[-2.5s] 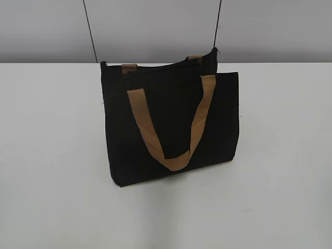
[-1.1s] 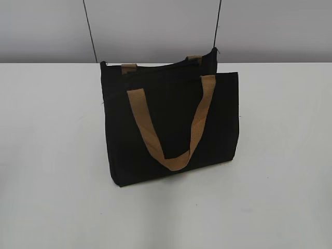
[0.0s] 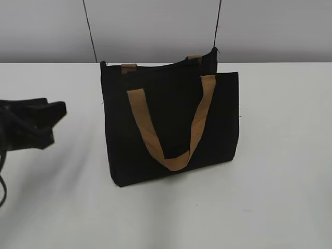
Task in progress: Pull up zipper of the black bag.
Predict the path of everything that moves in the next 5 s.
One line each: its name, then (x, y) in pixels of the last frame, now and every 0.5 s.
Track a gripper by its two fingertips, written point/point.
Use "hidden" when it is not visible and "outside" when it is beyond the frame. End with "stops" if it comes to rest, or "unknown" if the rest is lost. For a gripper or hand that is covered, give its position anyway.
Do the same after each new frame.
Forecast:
metal zipper pull with ring: hidden hidden hidden hidden hidden (112, 79) (107, 77) (108, 76) stops
robot's left gripper: (45, 104)/(61, 108) (92, 132)/(104, 139) (105, 126)/(120, 134) (114, 128)/(115, 128) (101, 96)/(101, 96) (81, 67)/(82, 68) (74, 54)/(75, 55) stops
robot's right gripper: outside outside outside outside outside outside outside (323, 209)/outside (228, 140)/(235, 119) (145, 103)/(154, 88) (106, 95)/(116, 83)

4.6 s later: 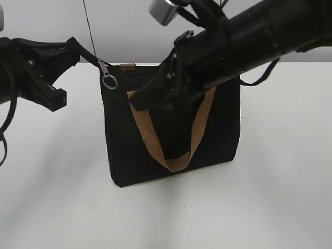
metal zipper pull with ring: (108, 76) (107, 74) (106, 73) (107, 72) (112, 74) (131, 77) (177, 67) (204, 63) (208, 64) (206, 66) (204, 69)
robot's left gripper: (73, 52)/(73, 53) (73, 52)/(73, 53) (73, 52)/(73, 53) (72, 55)/(73, 55) (68, 89)/(69, 90) (65, 102)/(65, 102) (61, 109)/(62, 110) (61, 110)/(62, 111) (47, 119)/(65, 125) (41, 149)/(63, 152) outside/(9, 147)
robot's right gripper: (138, 101)/(148, 86) (105, 94)/(115, 83) (105, 85)/(110, 80) (110, 81)/(110, 81) (123, 77)/(123, 77) (137, 80)/(137, 80) (188, 70)/(188, 70) (223, 62)/(223, 62) (202, 71)/(215, 65) (223, 94)/(240, 87) (291, 118)/(311, 100)

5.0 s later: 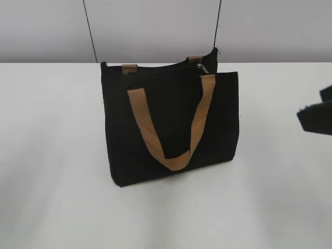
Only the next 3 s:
robot's right gripper: (299, 123)/(319, 104) outside stops

